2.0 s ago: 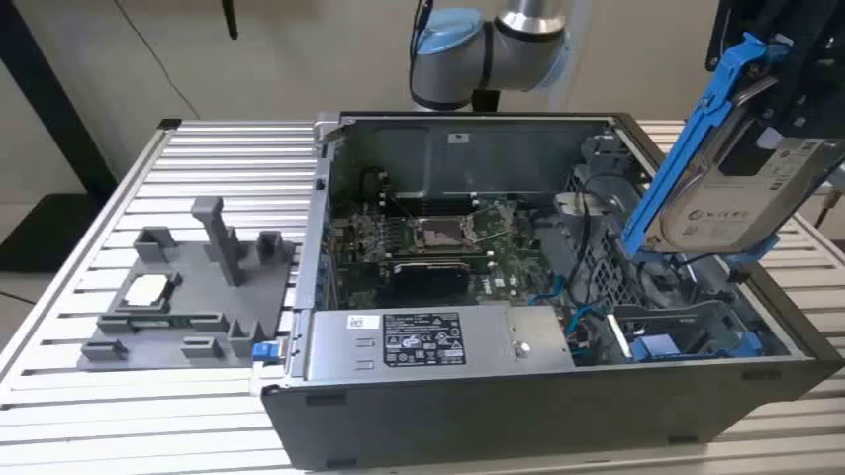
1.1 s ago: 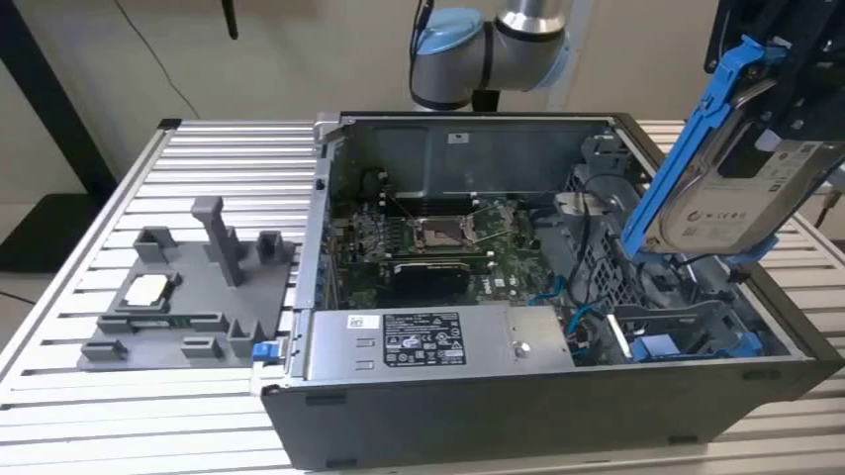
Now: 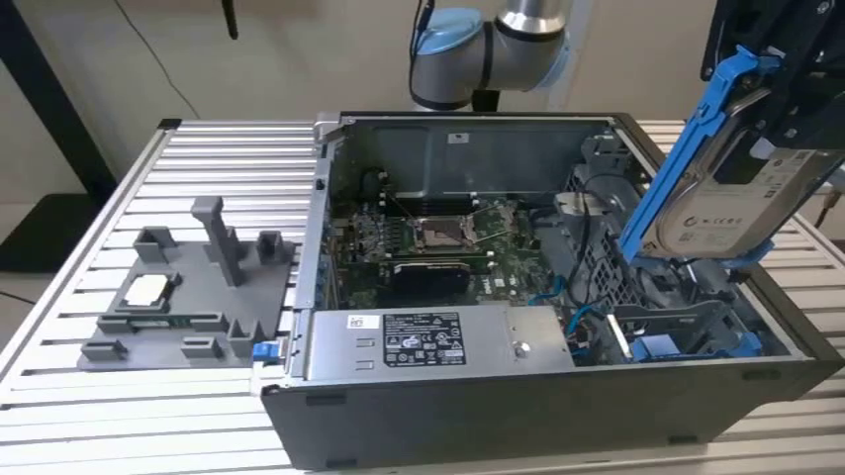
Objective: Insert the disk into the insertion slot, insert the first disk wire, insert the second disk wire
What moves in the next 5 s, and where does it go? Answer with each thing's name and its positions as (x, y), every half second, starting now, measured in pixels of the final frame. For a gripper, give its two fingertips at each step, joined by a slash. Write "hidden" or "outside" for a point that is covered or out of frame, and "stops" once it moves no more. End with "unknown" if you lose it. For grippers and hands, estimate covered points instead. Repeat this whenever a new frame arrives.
hard disk in blue caddy: (737, 175) (735, 178) (733, 180) (732, 183) (729, 188) (726, 195) (723, 203) (725, 214) (728, 224) (730, 230) (730, 233)
gripper: (708, 160)/(728, 180) (706, 162)/(726, 182) (706, 163)/(726, 183) (704, 166)/(723, 187) (701, 172)/(720, 192) (697, 178)/(716, 198) (694, 186)/(712, 206) (697, 195)/(715, 216) (700, 205)/(719, 226) (702, 213)/(721, 235) (702, 217)/(721, 239)

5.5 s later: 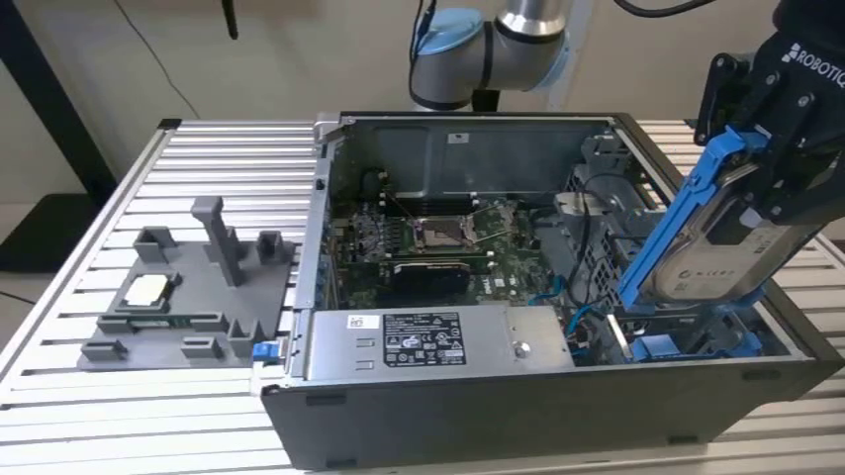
hard disk in blue caddy: (730, 235) (730, 235) (729, 236) (726, 239) (725, 241) (723, 243) (721, 246) (719, 248) stops
gripper: (702, 217)/(720, 239) (702, 217)/(720, 239) (701, 218)/(719, 240) (699, 220)/(718, 242) (699, 221)/(717, 243) (697, 224)/(715, 246) (695, 226)/(713, 248) stops

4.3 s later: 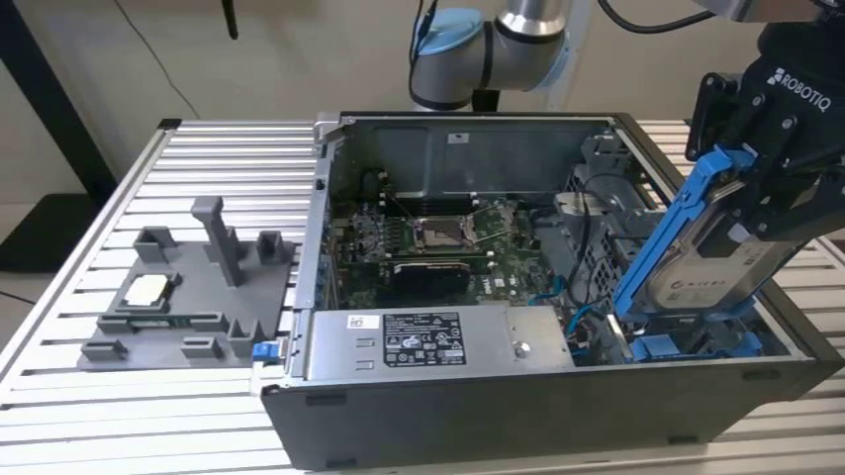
hard disk in blue caddy: (718, 249) (717, 252) (716, 255) (716, 259) (717, 264) (717, 267) (715, 272) (712, 277) (708, 282) (705, 285) (702, 289)
gripper: (693, 229)/(711, 252) (693, 230)/(710, 252) (691, 235)/(708, 257) (693, 242)/(710, 264) (693, 243)/(710, 266) (693, 246)/(710, 268) (693, 251)/(709, 273) (690, 256)/(706, 278) (685, 263)/(700, 285) stops

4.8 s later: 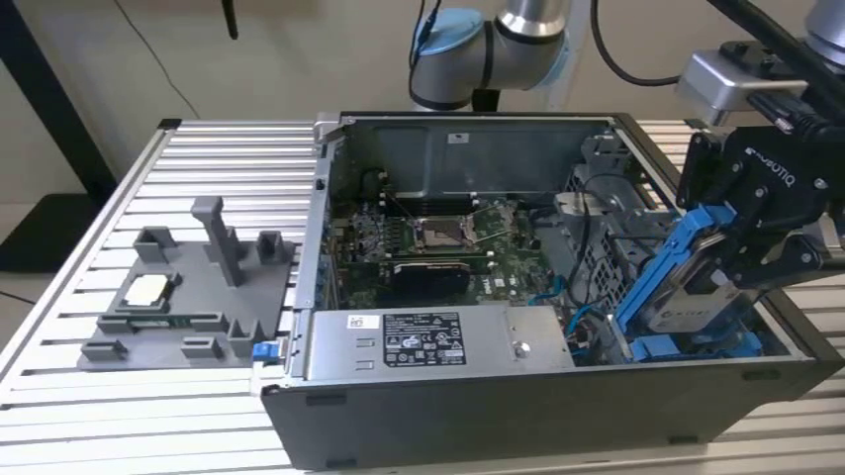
hard disk in blue caddy: (704, 288) (700, 291) (697, 295) (693, 300) (680, 324) (664, 352) stops
gripper: (682, 267)/(697, 289) (681, 268)/(696, 290) (677, 274)/(691, 296) (674, 279)/(688, 301) (672, 275)/(691, 305) stops

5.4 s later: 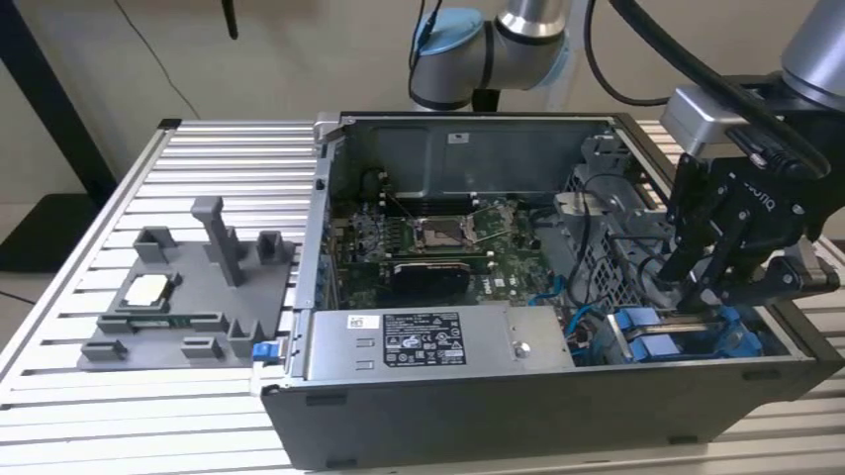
gripper: (671, 279)/(690, 309) (683, 259)/(704, 289) (691, 245)/(713, 274) (690, 239)/(711, 268) (684, 230)/(703, 258) (676, 220)/(694, 248) (674, 221)/(692, 248) (673, 225)/(690, 252) (670, 230)/(687, 256) (671, 236)/(679, 249) (669, 237)/(677, 250)

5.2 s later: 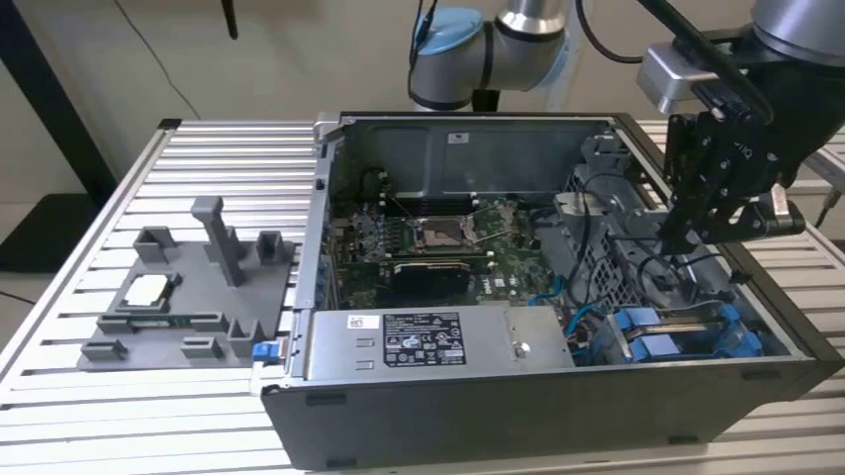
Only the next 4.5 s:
gripper: (669, 237)/(677, 250) (671, 240)/(676, 248) (671, 240)/(676, 248) (671, 240)/(676, 248) (671, 243)/(676, 251) (675, 248)/(680, 256) (679, 253)/(684, 261) (683, 257)/(688, 265) (686, 262)/(692, 270) (689, 266)/(695, 274)

